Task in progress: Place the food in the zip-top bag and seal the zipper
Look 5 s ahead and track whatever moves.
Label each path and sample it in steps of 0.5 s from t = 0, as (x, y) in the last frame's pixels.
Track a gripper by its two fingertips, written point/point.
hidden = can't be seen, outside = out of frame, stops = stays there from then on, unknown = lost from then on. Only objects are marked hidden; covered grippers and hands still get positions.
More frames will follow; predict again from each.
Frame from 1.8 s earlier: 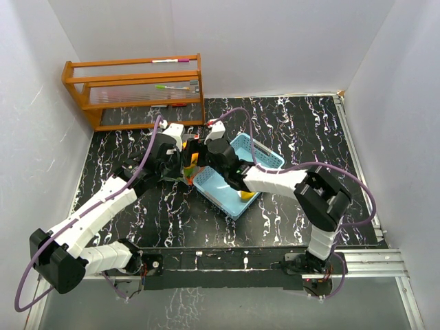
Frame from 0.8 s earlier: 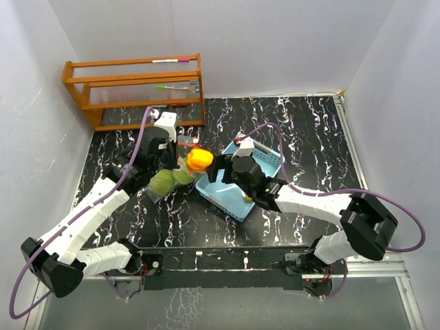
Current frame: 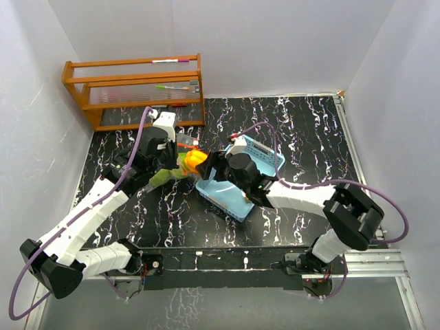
clear zip-top bag with orange zipper: (173, 164) (177, 181) (176, 185) (177, 174) (180, 175) (186, 158) (188, 160) (190, 164) stops
orange bell pepper: (196, 161) (188, 163) (182, 162) hidden (167, 177) hidden (179, 161) stops
yellow star fruit: (250, 191) (252, 191) hidden (253, 190) (254, 190) (256, 188) (256, 188) (256, 189) (253, 190) (248, 186) (235, 176)
green cabbage: (180, 167) (185, 177) (185, 182) (186, 170) (188, 171) (186, 152) (190, 153) (193, 155) stops
green cabbage: (160, 177) (172, 197) (173, 203) (165, 189) (168, 192) (189, 174) (189, 177) (187, 182) (186, 183) stops
robot's left gripper: (176, 153)/(177, 154) (177, 157)/(178, 157) (174, 162)/(176, 162) (169, 156)/(170, 156) (168, 155)/(169, 155) (164, 159)/(165, 159) (162, 161)/(164, 161) (166, 160)/(167, 160) stops
robot's right gripper: (197, 166)/(214, 165) (175, 151)/(187, 149) (180, 164)/(190, 163) (197, 158)/(210, 158) (205, 162)/(207, 162) (186, 136)/(187, 136) (201, 165)/(213, 163) (230, 172)/(255, 171) (241, 185)/(265, 185) (243, 188)/(258, 189) (214, 170)/(229, 167)

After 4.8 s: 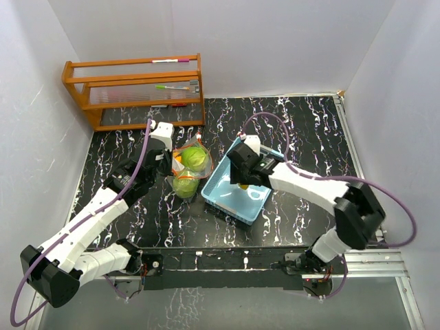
orange bell pepper: (179, 158) (178, 164) (176, 170) (175, 173) (174, 175) (173, 176) (175, 175) hidden (179, 168) stops
yellow star fruit: (243, 180) (221, 170) (199, 161) (195, 163) (197, 167) (197, 170) (190, 166) (190, 162) (189, 163) (188, 166) (191, 166)
green cabbage: (194, 158) (191, 158) (188, 159) (187, 161) (187, 163) (187, 165) (183, 164) (183, 157) stops
green cabbage: (185, 184) (185, 185) (186, 187) (184, 188) (182, 189) (180, 191) (179, 192) (191, 183) (194, 183) stops
robot's left gripper: (168, 159)/(169, 159) (170, 160)/(171, 160) (173, 159)/(174, 160) (172, 160)/(174, 160) (172, 160)/(173, 160) (171, 159)/(173, 160) (170, 162)/(171, 162) (182, 172)/(185, 173) (131, 150)/(160, 148) (140, 132)/(167, 125) (153, 126)/(169, 117)
robot's right gripper: (235, 179)/(250, 178) (196, 165)/(209, 160) (185, 155)/(199, 151) (181, 160)/(204, 154) (200, 164)/(224, 164) (207, 163)/(215, 163) (200, 157)/(201, 156) (185, 137)/(186, 137) (187, 145)/(188, 144) (185, 149)/(186, 148) (186, 153)/(187, 152)

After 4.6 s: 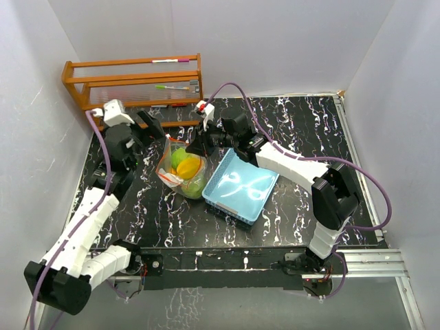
clear zip-top bag with orange zipper: (183, 169) (186, 168) (190, 167) (190, 168) (189, 169) (189, 170) (189, 170) (186, 168) (179, 164) (173, 160) (172, 159)
orange bell pepper: (177, 171) (180, 170) (183, 168) (184, 168) (184, 168) (184, 168) (184, 168) (180, 167) (172, 164) (164, 161) (163, 161)
yellow star fruit: (188, 167) (192, 166) (195, 165) (196, 166) (195, 167) (195, 167) (195, 167) (192, 166) (185, 163) (179, 160) (179, 160)
green cabbage: (182, 159) (186, 158) (189, 157) (191, 158) (191, 159) (191, 159) (191, 159) (187, 158) (180, 154) (174, 151) (172, 151)
green cabbage: (193, 186) (194, 186) (195, 186) (195, 187) (194, 188) (194, 188) (194, 188) (191, 186) (186, 182) (181, 178) (180, 178)
robot's left gripper: (136, 128)/(158, 119) (156, 127)/(172, 120) (163, 135)/(175, 136) (168, 139)/(185, 146) (174, 131)/(189, 139) (181, 129)/(194, 131) (185, 137)/(196, 138) (193, 135)/(194, 135) (176, 128)/(178, 128) (165, 125)/(166, 124) (164, 125)/(165, 124)
robot's right gripper: (185, 150)/(186, 149) (187, 154)/(187, 153) (196, 151)/(197, 150) (196, 152)/(197, 151) (196, 153)/(196, 152) (195, 154)/(196, 153) (195, 154)/(196, 153) (195, 153)/(196, 151) (202, 142)/(214, 135) (182, 196)/(197, 185) (175, 187)/(190, 178)

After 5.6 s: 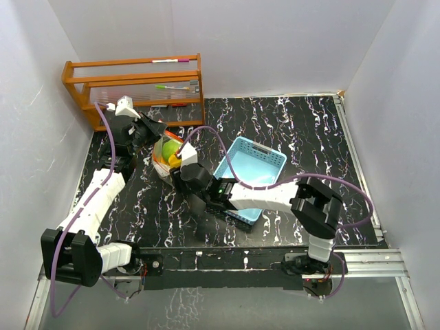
clear zip-top bag with orange zipper: (171, 159) (172, 161) (181, 160) (177, 158) (173, 159) (174, 163) (175, 167) (176, 170) (179, 171) (183, 171) (189, 169)
orange bell pepper: (163, 161) (164, 162) (171, 172) (165, 174) (163, 176) (165, 181) (167, 184) (168, 186) (171, 187) (175, 187) (181, 186)
yellow star fruit: (177, 159) (180, 155) (193, 160) (190, 153) (185, 151) (181, 153) (180, 155) (181, 156) (187, 158) (195, 159) (201, 157)
green cabbage: (172, 151) (171, 151) (177, 156) (168, 155) (165, 157) (167, 160) (168, 163) (170, 166) (174, 167) (177, 167) (180, 166)
green cabbage: (180, 177) (181, 179) (194, 174) (191, 168) (189, 168) (190, 169) (189, 169) (188, 170) (192, 171) (196, 172) (200, 171)
robot's left gripper: (163, 125)/(165, 124) (161, 126)/(163, 126) (151, 132)/(153, 131) (148, 134)/(150, 133) (153, 140)/(154, 139) (157, 150)/(158, 149) (160, 155)/(161, 155) (164, 161)/(166, 161) (163, 162)/(168, 162) (142, 153)/(167, 152) (143, 161)/(159, 162)
robot's right gripper: (173, 182)/(184, 176) (182, 173)/(184, 172) (210, 145)/(212, 144) (222, 148)/(225, 147) (196, 140)/(218, 131) (186, 146)/(206, 138) (181, 142)/(199, 136) (174, 135)/(192, 129) (191, 147)/(193, 147) (201, 143)/(202, 142) (206, 141)/(207, 141)

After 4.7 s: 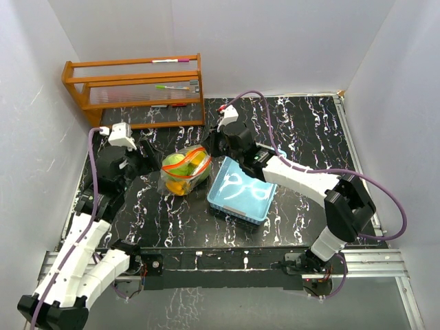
clear zip-top bag with orange zipper: (184, 171) (194, 168) (196, 167) (196, 167) (196, 167) (197, 167) (198, 167) stops
orange bell pepper: (177, 186) (185, 186) (188, 185) (189, 185) (189, 184) (189, 184) (190, 184) (192, 184) stops
yellow star fruit: (197, 159) (205, 156) (206, 154) (206, 154) (206, 153) (207, 153) (208, 153) (209, 153) stops
green cabbage: (176, 166) (184, 166) (187, 165) (187, 164) (188, 163) (188, 162) (189, 162) (189, 162) (191, 162) stops
green cabbage: (198, 171) (202, 170) (203, 170) (204, 169) (204, 169) stops
robot's left gripper: (142, 155)/(161, 152) (156, 160)/(164, 164) (174, 167)/(186, 183) (173, 163)/(185, 177) (172, 157)/(185, 170) (164, 149)/(182, 165) (172, 150)/(185, 164) (179, 155)/(180, 156) (174, 152)/(186, 166) (182, 155)/(191, 167) (187, 157)/(188, 158)
robot's right gripper: (203, 143)/(204, 142) (213, 137)/(215, 137) (212, 136)/(214, 136) (211, 136)/(213, 135) (210, 136)/(212, 136) (210, 136)/(212, 136) (212, 135)/(213, 135) stops

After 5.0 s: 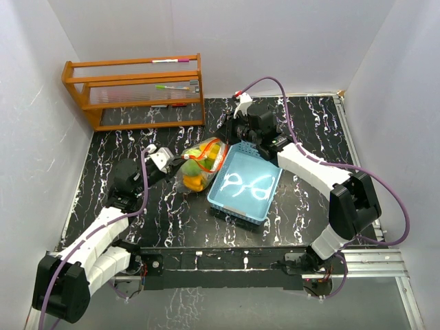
clear zip-top bag with orange zipper: (201, 166) (200, 169) (196, 173) (197, 170) (195, 175) stops
orange bell pepper: (194, 183) (194, 187) (194, 193) (192, 194) (191, 198) (192, 199) (192, 199) (190, 199) stops
yellow star fruit: (212, 152) (210, 155) (206, 158) (203, 158) hidden hidden hidden hidden hidden (206, 164) (207, 162)
green cabbage: (192, 162) (191, 166) (188, 172) (192, 172) (192, 176) (192, 177) (192, 178) (192, 179) (191, 177) (192, 175) (192, 173)
green cabbage: (207, 167) (205, 169) (203, 173) (207, 171) (204, 174) (203, 176) (203, 176) (202, 176) (202, 176) stops
robot's left gripper: (187, 157)/(188, 158) (182, 164)/(183, 165) (182, 171)/(183, 172) (183, 163)/(184, 164) (185, 166)/(186, 167) (185, 168)/(186, 169) (185, 168)/(186, 169) (184, 167)/(185, 168) (184, 167)/(185, 168) (183, 165)/(184, 166) (186, 159)/(189, 164)
robot's right gripper: (214, 133)/(215, 133) (214, 133)/(224, 131) (215, 135)/(227, 123) (210, 151)/(216, 135) (192, 161)/(190, 142) (186, 167)/(180, 151) (186, 170)/(180, 157) (179, 170)/(177, 165) (179, 168)/(178, 165) (180, 164)/(179, 161) (181, 159)/(180, 156)

